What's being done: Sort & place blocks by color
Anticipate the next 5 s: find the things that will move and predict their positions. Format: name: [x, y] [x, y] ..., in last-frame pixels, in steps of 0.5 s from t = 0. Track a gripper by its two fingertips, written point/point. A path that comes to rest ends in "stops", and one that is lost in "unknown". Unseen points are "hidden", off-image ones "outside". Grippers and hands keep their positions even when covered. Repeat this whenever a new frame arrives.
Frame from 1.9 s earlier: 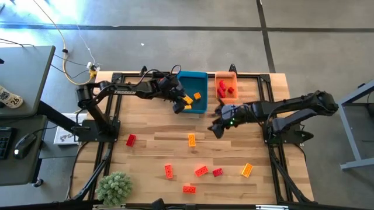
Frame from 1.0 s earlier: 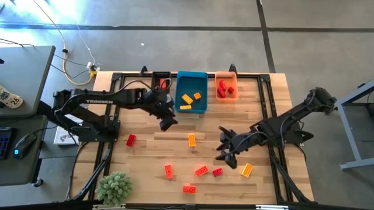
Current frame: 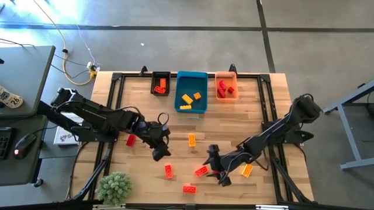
orange-red brick: [201, 172] [201, 172] [201, 171] [200, 171] [199, 171] [195, 158] [190, 133] [187, 114] [185, 106] [184, 102] [185, 99]
robot's left gripper: [168, 148]/[171, 155] [168, 149]/[171, 155] [169, 146]/[172, 152] [170, 144]/[173, 151] [171, 141]/[174, 147] [173, 128]/[178, 133] [174, 112]/[178, 115] [175, 100]/[180, 102] [177, 98]/[182, 99] [179, 99]/[185, 100] [181, 100]/[184, 101]
robot's right gripper: [206, 175]/[203, 165] [205, 175]/[201, 165] [205, 175]/[202, 166] [203, 175]/[201, 170] [202, 174]/[200, 170] [195, 162]/[195, 158] [190, 134]/[190, 130] [188, 116]/[189, 112] [184, 107]/[186, 102] [183, 104]/[185, 100] [182, 99]/[184, 95]

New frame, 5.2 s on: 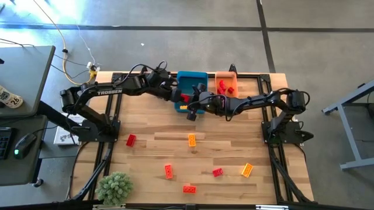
orange-red brick: [185, 98] [184, 99] [176, 94] [166, 84] [161, 79] [161, 80] hidden hidden [160, 87] stops
robot's left gripper: [182, 100]/[184, 101] [182, 100]/[183, 101] [175, 98]/[177, 100] [162, 81]/[164, 83] [157, 78]/[159, 80] [157, 76]/[160, 80] [156, 75]/[160, 80] [158, 84]/[161, 89] [157, 93]/[160, 97] stops
robot's right gripper: [182, 99]/[184, 95] [181, 102]/[185, 95] [183, 101]/[188, 94] [181, 109]/[186, 103] [180, 123]/[184, 116] [180, 126]/[184, 119] [183, 130]/[188, 126] [182, 133]/[187, 129] [186, 133]/[191, 129] [188, 140]/[194, 138] [188, 143]/[195, 140]

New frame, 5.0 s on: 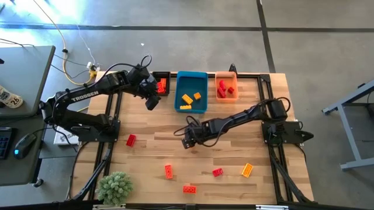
yellow brick: hidden hidden [188, 130] [187, 109] [190, 97] [193, 97] [197, 102] [199, 105] stops
robot's left gripper: [158, 94]/[160, 99] [157, 94]/[160, 99] [156, 96]/[160, 99] [150, 101]/[155, 104] [144, 108]/[149, 110] [138, 121]/[144, 123] [133, 131]/[139, 133] [128, 135]/[134, 137] [126, 138]/[133, 140] [127, 141]/[133, 143] [131, 141]/[134, 142]
robot's right gripper: [188, 143]/[195, 140] [190, 142]/[193, 141] [188, 136]/[190, 133] [186, 114]/[189, 112] [191, 100]/[193, 97] [193, 99]/[195, 96] [192, 99]/[195, 93] [191, 100]/[195, 93] [191, 100]/[194, 94] [191, 101]/[194, 94] [188, 104]/[191, 97]

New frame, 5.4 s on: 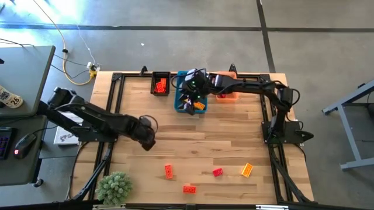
dark red brick: hidden [159, 128] [165, 124] [167, 122] [169, 120] [174, 117] [190, 109] [208, 99] [223, 90] [225, 86] [226, 82]
robot's left gripper: [144, 136]/[145, 138] [159, 128]/[159, 130] [166, 123]/[166, 126] [170, 122]/[170, 124] [171, 121]/[171, 124] [171, 116]/[172, 122] [170, 113]/[172, 119] [170, 113]/[172, 119] stops
robot's right gripper: [178, 108]/[179, 101] [173, 118]/[173, 110] [169, 124]/[168, 116] [169, 123]/[169, 115] [169, 120]/[169, 118] [173, 118]/[173, 115] [188, 111]/[189, 108] [206, 98]/[207, 95] [218, 84]/[220, 82] [226, 78]/[228, 76] [226, 78]/[227, 76]

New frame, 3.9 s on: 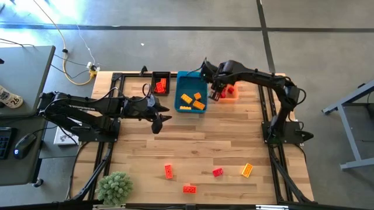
dark red brick: [223, 91] [224, 87] [226, 83] hidden hidden hidden hidden hidden [228, 82] stops
robot's right gripper: [217, 86]/[218, 84] [225, 76]/[227, 74] [225, 77]/[227, 76] [226, 79]/[229, 76] [224, 85]/[228, 83] [220, 103]/[224, 100] [220, 132]/[223, 128] [219, 153]/[222, 145] [239, 168]/[238, 158] [249, 178]/[243, 168] [252, 173]/[246, 166]

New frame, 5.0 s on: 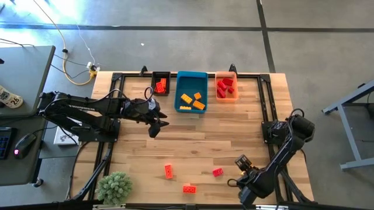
yellow brick: [247, 170] hidden hidden hidden hidden hidden hidden hidden hidden [182, 96] [188, 78]
robot's left gripper: [167, 117]/[169, 124] [167, 118]/[169, 123] [167, 118]/[169, 123] [167, 118]/[169, 123] [167, 117]/[169, 123] [167, 117]/[169, 123] [167, 113]/[169, 119] [166, 107]/[168, 113] [164, 98]/[167, 105] [160, 94]/[164, 100] [159, 92]/[164, 96]
robot's right gripper: [252, 173]/[246, 166] [252, 175]/[245, 168] [252, 171]/[246, 165] [247, 173]/[242, 167] [243, 170]/[240, 166] [237, 169]/[235, 165] [227, 165]/[226, 160] [214, 151]/[213, 147] [193, 131]/[193, 127] [184, 98]/[186, 95] [188, 82]/[190, 79]

